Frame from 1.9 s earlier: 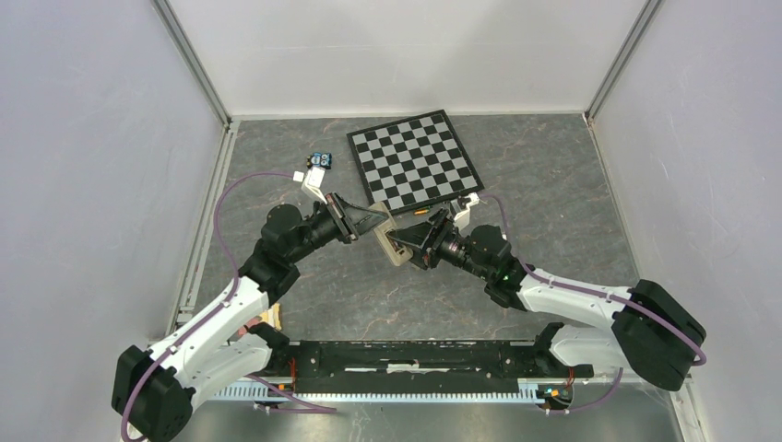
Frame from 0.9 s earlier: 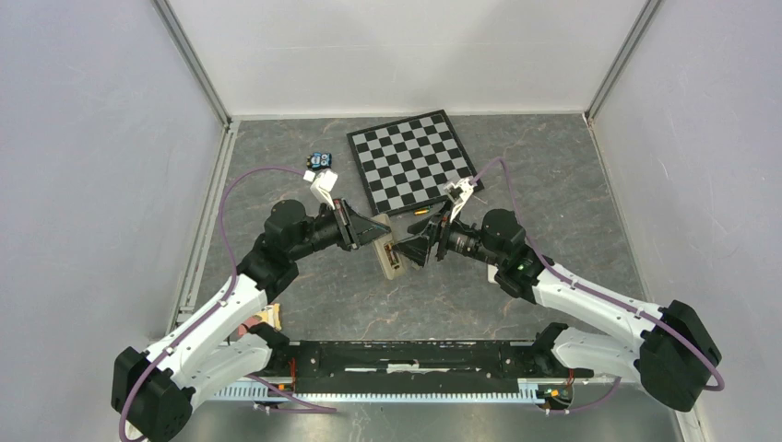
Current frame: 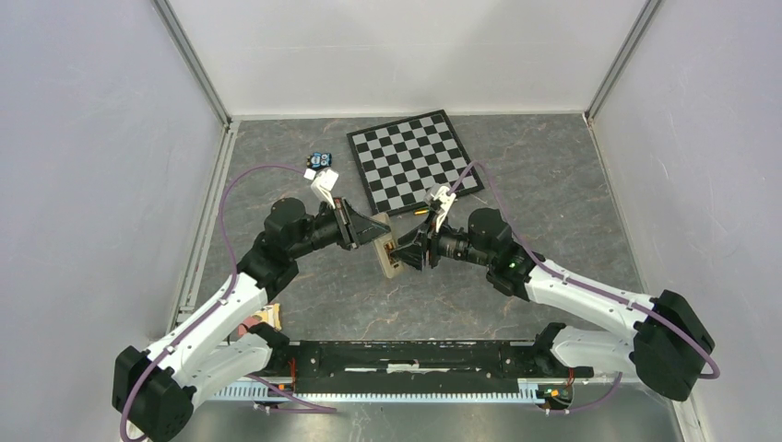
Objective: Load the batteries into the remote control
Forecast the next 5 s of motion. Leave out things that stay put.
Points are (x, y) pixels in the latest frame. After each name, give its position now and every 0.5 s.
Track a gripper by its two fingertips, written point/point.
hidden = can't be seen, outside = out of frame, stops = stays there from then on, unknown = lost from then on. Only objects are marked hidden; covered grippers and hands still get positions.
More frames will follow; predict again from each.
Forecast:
beige remote control: (387, 245) (381, 244) (360, 241) (355, 240) stops
orange and black battery: (420, 211) (420, 211) hidden hidden hidden hidden hidden hidden (439, 244) stops
orange and black battery: (390, 253) (385, 253) (366, 248) (361, 247) (360, 247) (360, 248) (360, 248) (361, 248) (361, 246) stops
robot's left gripper: (386, 227)/(389, 228) (380, 226)/(384, 227) (353, 222)/(358, 222) (348, 222)/(353, 221) stops
robot's right gripper: (392, 250)/(399, 239) (391, 249)/(404, 232) (410, 227)/(436, 212) (407, 221)/(436, 209) (411, 218)/(435, 210) (413, 213)/(432, 207) (422, 217)/(434, 212) (431, 244)/(441, 234) (426, 233)/(443, 223) (442, 233)/(456, 225) (438, 234)/(441, 216)

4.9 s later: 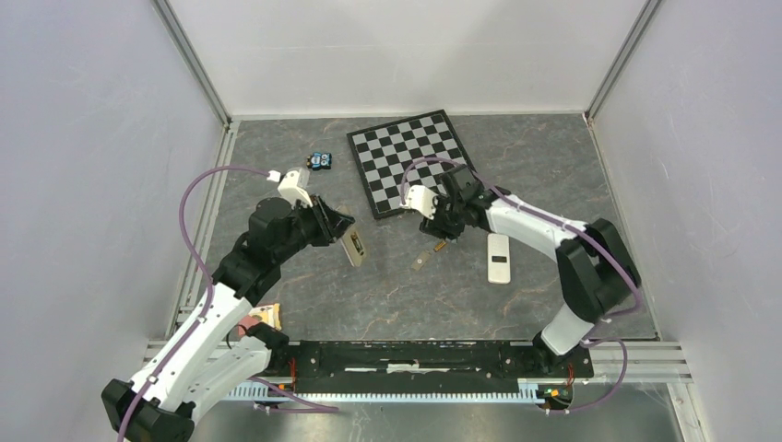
beige remote control: (351, 237) (352, 237) (352, 237) (353, 236) (378, 233) (404, 230) (421, 227) (422, 223) (423, 218) stops
orange and black battery: (441, 245) (440, 247) hidden hidden hidden hidden (426, 224) stops
orange and black battery: (356, 243) (357, 243) (357, 243) (358, 242) (382, 239) (408, 235) (424, 232) (425, 227) (424, 220) stops
robot's left gripper: (346, 219)/(352, 218) (348, 218)/(353, 218) (348, 218)/(353, 218) (348, 218)/(353, 217) (359, 212)/(364, 212) (393, 202)/(396, 200) (418, 206)/(420, 205) (420, 203)/(422, 201) stops
robot's right gripper: (439, 236)/(444, 216) (438, 246)/(437, 232) (439, 242)/(439, 238) (440, 230)/(440, 230) (433, 206)/(433, 206) (430, 217)/(430, 217) (430, 226)/(430, 226) (430, 227)/(430, 227) (426, 228)/(431, 224) (426, 223)/(434, 218) (431, 217)/(435, 214)

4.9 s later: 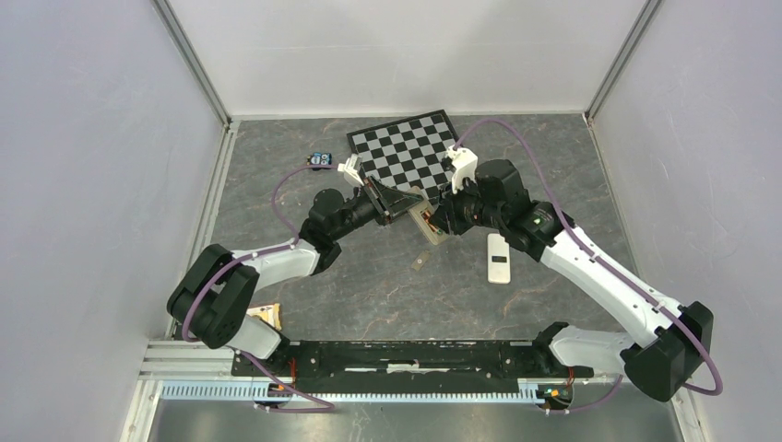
beige remote control: (425, 216) (424, 213) (425, 198) (425, 188) (425, 188) (427, 190) (429, 192) (390, 203) (341, 215) (317, 213) (310, 210)
orange and black battery: (429, 219) (430, 216) (429, 200) (429, 188) (427, 192) (409, 232) (391, 271) (337, 338) (333, 330) hidden hidden
orange and black battery: (426, 221) (426, 219) (426, 202) (426, 190) (427, 191) (429, 191) (431, 192) (394, 203) (347, 216) (323, 215) (315, 212)
robot's left gripper: (421, 200)/(423, 197) (418, 196)/(419, 193) (418, 174)/(416, 170) (418, 171)/(416, 167) (421, 173)/(419, 169) (421, 172)/(420, 168) (425, 176)/(423, 171) (377, 188)/(380, 184) (325, 201)/(329, 198) (302, 197)/(306, 193) (296, 195)/(300, 190)
robot's right gripper: (431, 217)/(435, 215) (432, 205)/(449, 197) (440, 194)/(457, 191) (437, 188)/(449, 189) (437, 188)/(445, 189) (436, 186)/(443, 188) (440, 188)/(453, 192) (416, 224)/(433, 216) (368, 326)/(369, 299) (330, 323)/(328, 299) (334, 332)/(330, 318)

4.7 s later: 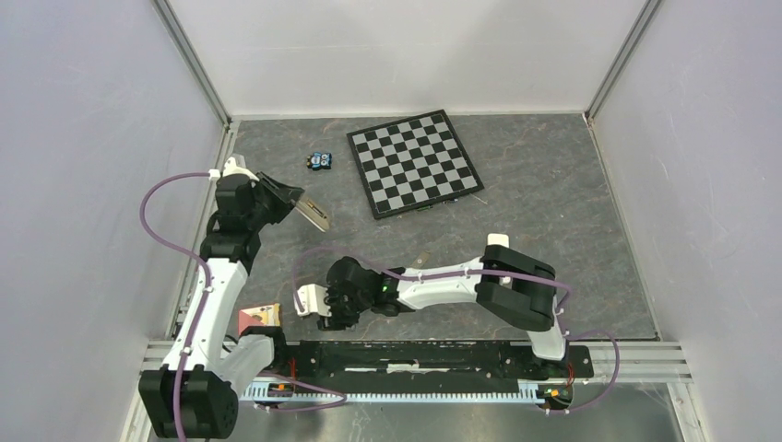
beige remote control: (310, 210) (310, 210) (312, 211) (312, 210) (314, 214) (315, 223) (307, 227) (304, 225) (302, 227) (305, 230) (317, 237)
orange and black battery: (315, 212) (315, 212) (317, 212) (317, 212) (320, 215) (321, 224) (312, 229) (309, 226) (307, 229) (309, 232) (322, 238)
robot's left gripper: (297, 195)/(301, 191) (297, 194)/(300, 191) (297, 194)/(301, 190) (297, 193)/(300, 189) (307, 192)/(311, 189) (297, 205)/(301, 201) (293, 211)/(297, 207) (290, 207)/(294, 204) (286, 208)/(290, 204) (290, 213)/(294, 210) (303, 222)/(307, 218)
robot's right gripper: (330, 327)/(326, 309) (331, 329)/(330, 324) (331, 324)/(330, 317) (333, 317)/(333, 317) (370, 279)/(370, 279) (365, 293)/(368, 274) (362, 287)/(363, 276) (361, 284)/(361, 276) (354, 279)/(355, 272) (360, 280)/(360, 277) (384, 279)/(384, 278)

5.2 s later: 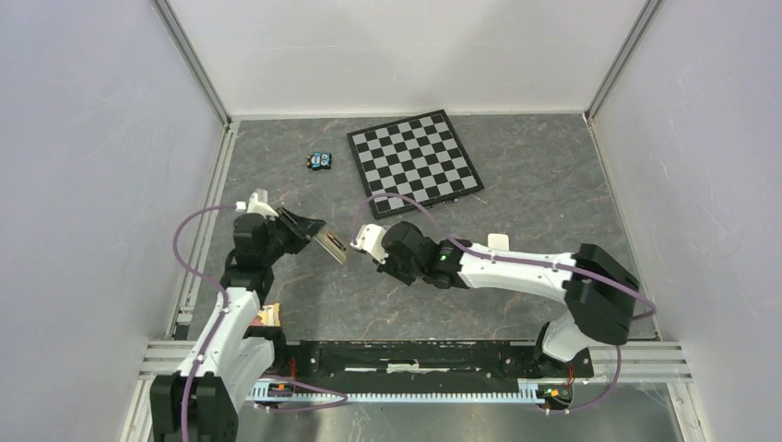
beige remote control: (328, 242) (364, 245) (373, 244) (373, 244) (373, 243) (370, 241) (365, 244) (361, 249) stops
orange and black battery: hidden hidden (380, 248) (380, 248) (377, 246) hidden hidden (480, 330) (489, 335) stops
orange and black battery: (334, 243) (368, 248) (376, 249) (376, 249) (375, 248) hidden hidden (366, 252) stops
robot's left gripper: (320, 225)/(323, 222) (358, 229)/(360, 227) (364, 225)/(366, 224) (364, 226)/(366, 224) (366, 227)/(368, 225) (366, 226)/(367, 224) (358, 227)/(360, 224) (352, 233)/(355, 231) stops
robot's right gripper: (394, 266)/(395, 265) (399, 254)/(400, 253) (391, 255)/(391, 254) (388, 252)/(388, 251) (379, 250)/(382, 246) (374, 253)/(382, 242) (396, 251)/(417, 233) (467, 298)/(495, 288) (484, 325)/(503, 321) (483, 331)/(509, 326) (482, 334)/(499, 331)

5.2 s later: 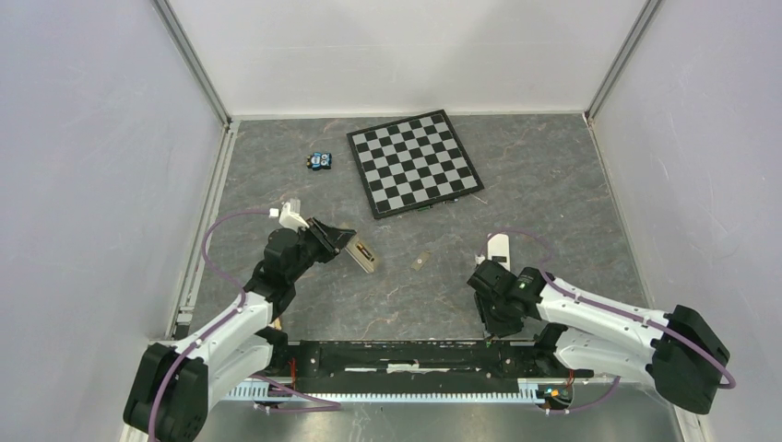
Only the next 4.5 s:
beige remote control: (359, 250) (359, 250) (380, 255) (403, 245) (405, 244) (406, 244) (405, 244) (406, 242) (406, 235) (401, 221)
orange and black battery: (490, 338) hidden hidden hidden (413, 250) (409, 247) (409, 247) hidden hidden (406, 222)
orange and black battery: (364, 253) (364, 253) (383, 258) (406, 249) (408, 249) (408, 249) (408, 249) hidden (410, 240) (403, 225)
robot's left gripper: (349, 233)/(353, 231) (349, 233)/(352, 231) (374, 236)/(377, 235) (399, 228)/(401, 226) (402, 227)/(403, 225) (403, 228)/(404, 226) (403, 228)/(404, 226) (402, 224)/(403, 222) (402, 221)/(401, 219) (394, 203)/(392, 199)
robot's right gripper: (486, 337)/(498, 335) (490, 339)/(490, 339) (461, 296)/(461, 296) (423, 259)/(423, 259) (419, 260)/(419, 260) (415, 257)/(416, 257) (411, 254)/(415, 250) (404, 253)/(416, 244) (404, 235)/(431, 221) (416, 221)/(439, 218)

